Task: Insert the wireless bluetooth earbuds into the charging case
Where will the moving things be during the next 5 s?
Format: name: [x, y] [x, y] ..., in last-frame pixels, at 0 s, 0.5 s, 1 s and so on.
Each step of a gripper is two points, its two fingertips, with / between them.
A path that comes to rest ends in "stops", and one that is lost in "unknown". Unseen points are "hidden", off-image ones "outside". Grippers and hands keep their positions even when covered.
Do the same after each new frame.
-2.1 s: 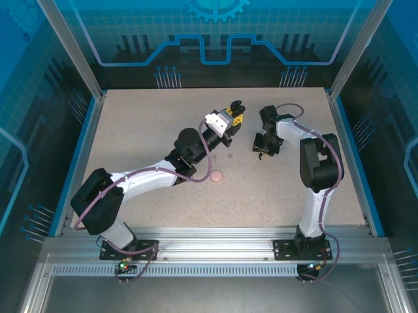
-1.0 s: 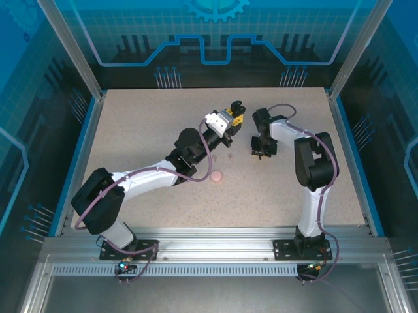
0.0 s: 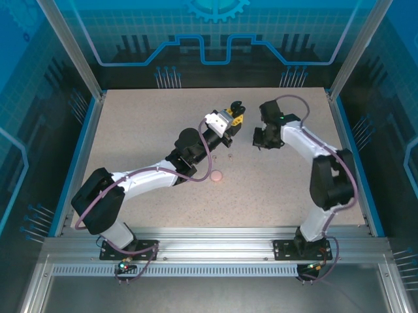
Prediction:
black earbud: [259, 147] hidden [255, 101] [246, 105] [244, 109] [242, 110] [241, 112] [240, 113] [240, 113] hidden hidden
black charging case: [238, 108] [238, 109] [239, 110] [239, 111] [239, 111] [239, 111] [239, 112] [239, 112] [239, 112] [241, 115] [243, 119]
robot's right gripper: [259, 144]/[260, 144] [269, 105]/[269, 105] [257, 90]/[257, 90] [249, 100]/[249, 100] [248, 103]/[248, 103] [246, 106]/[246, 106] [246, 108]/[246, 108] [244, 110]/[247, 110] [241, 103]/[250, 104] [250, 82]/[261, 85] [235, 97]/[240, 98]

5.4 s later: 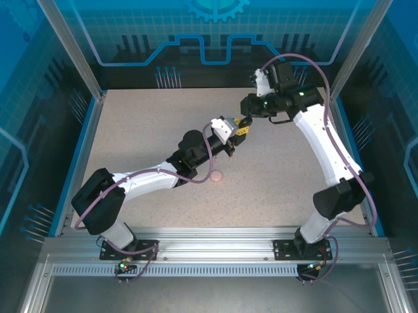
black charging case: [245, 123] hidden hidden hidden hidden [279, 156] [279, 156] [279, 156] [279, 156] [279, 156] hidden
robot's left gripper: [243, 122]/[246, 126] [247, 117]/[251, 120] [273, 135]/[277, 136] [284, 149]/[288, 148] [282, 154]/[287, 153] [272, 158]/[282, 156] [257, 148]/[278, 147] [251, 129]/[272, 136] [223, 110]/[245, 121] [183, 124]/[207, 137] [159, 140]/[183, 144]
robot's right gripper: [242, 110]/[246, 110] [272, 104]/[283, 109] [296, 116]/[308, 125] [294, 118]/[306, 126] [293, 117]/[306, 126] [292, 117]/[306, 126] [290, 109]/[310, 124] [294, 111]/[313, 127] [291, 114]/[309, 129] [264, 135]/[284, 146] [228, 165]/[251, 169]

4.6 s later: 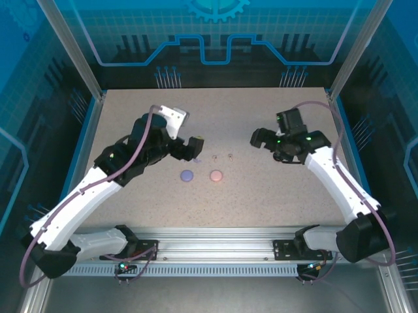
pink charging case: [216, 175] [216, 175] [216, 175] [216, 175] [217, 176] [217, 177] [218, 177] [231, 158] [231, 142] [223, 136] [221, 136]
robot's left gripper: [176, 127]/[200, 139] [157, 141]/[181, 144] [156, 139]/[178, 137] [158, 137]/[179, 134] [156, 137]/[178, 133] [157, 137]/[179, 134] [161, 136]/[182, 133] [180, 138]/[195, 136] [201, 146]/[214, 144] [210, 148]/[220, 146] [215, 141]/[222, 139]
robot's right gripper: [256, 140]/[277, 150] [223, 166]/[246, 170] [211, 170]/[231, 176] [209, 170]/[226, 176] [209, 173]/[225, 179] [210, 174]/[223, 180] [215, 177]/[224, 180] [231, 156]/[239, 161] [228, 139]/[235, 146] [220, 132]/[227, 139] [218, 133]/[225, 140]

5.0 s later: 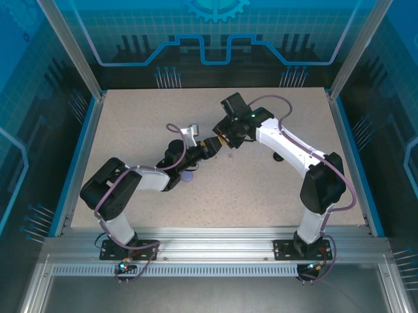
pink charging case: [221, 136] [221, 136] [221, 136] [221, 136] [221, 135] [220, 135] [219, 133] [223, 128] [231, 131] [231, 129] [230, 128]
robot's left gripper: [215, 141]/[222, 139] [218, 139]/[222, 137] [219, 136]/[221, 136] [219, 136]/[221, 135] [219, 136]/[221, 135] [220, 135]/[222, 135] [219, 136]/[221, 135] [225, 125]/[227, 125] [230, 132]/[232, 132] stops
robot's right gripper: [217, 133]/[224, 140] [217, 134]/[224, 141] [216, 132]/[223, 139] [216, 132]/[223, 139] [216, 132]/[223, 139] [216, 132]/[223, 140] [219, 123]/[231, 138] [254, 123]/[266, 137] [244, 126]/[255, 130] [235, 131]/[246, 133] [246, 131]/[255, 135]

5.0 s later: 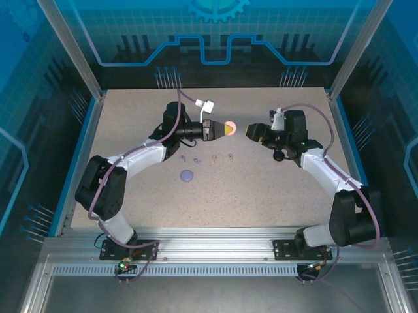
robot's right gripper: [246, 131]/[255, 135] [237, 126]/[246, 129] [235, 125]/[242, 128] [238, 128]/[245, 132] [236, 116]/[247, 129] [223, 116]/[230, 131] [225, 118]/[230, 127] [226, 118]/[230, 127] [228, 116]/[232, 125] stops

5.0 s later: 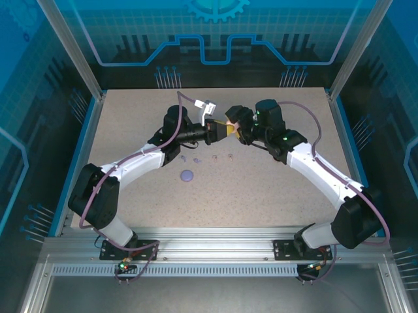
robot's left gripper: [231, 127]/[232, 128] [231, 128]/[232, 129] [231, 126]/[233, 127] [232, 127]/[233, 128] [232, 128]/[234, 129] [232, 128]/[234, 129] [234, 128]/[235, 130] [234, 129]/[235, 130] [231, 128]/[238, 133] [219, 111]/[229, 118] [222, 129]/[228, 133]
robot's right gripper: [227, 114]/[233, 127] [255, 104]/[266, 115] [238, 127]/[250, 127] [242, 127]/[252, 128] [245, 130]/[254, 131] [240, 131]/[246, 131] [239, 131]/[243, 131] [239, 129]/[242, 129] [241, 128]/[241, 128] [245, 123]/[245, 123] [238, 129]/[238, 129]

